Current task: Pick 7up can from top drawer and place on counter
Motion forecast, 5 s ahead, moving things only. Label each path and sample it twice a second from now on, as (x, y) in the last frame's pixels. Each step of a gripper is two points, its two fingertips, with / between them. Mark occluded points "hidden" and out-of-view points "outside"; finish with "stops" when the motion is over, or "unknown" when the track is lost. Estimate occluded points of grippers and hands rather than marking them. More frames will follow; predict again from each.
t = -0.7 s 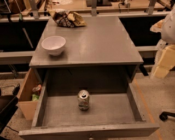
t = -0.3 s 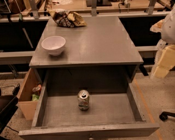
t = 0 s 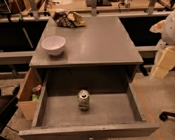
silver and green 7up can: (83, 100) (83, 100) (83, 100) (83, 100) (83, 100) (83, 100) (83, 100) (82, 101) (79, 104) (79, 104) (84, 97)
white robot gripper with yellow fingers: (150, 30)/(151, 78) (136, 48)/(136, 94) (122, 65)/(119, 107) (113, 65)/(107, 105) (104, 70)/(97, 109) (95, 77)/(88, 115) (87, 84)/(79, 116) (80, 89)/(74, 114) (77, 94)/(73, 107) (76, 94)/(73, 107) (81, 86)/(78, 99)

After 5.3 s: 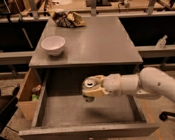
silver and green 7up can: (89, 90) (99, 68) (107, 45) (113, 28) (112, 27) (116, 21) (115, 21) (112, 24) (108, 29) (106, 29) (106, 30)
white robot gripper with yellow fingers: (86, 79)/(83, 91) (96, 56)/(92, 68) (104, 32)/(101, 42) (109, 17)/(106, 25) (109, 16)/(107, 24) (113, 12)/(111, 17) (112, 13)/(110, 16) (110, 16)/(107, 19) (106, 21)/(103, 24) (104, 21)/(102, 24) (103, 21)/(101, 24)

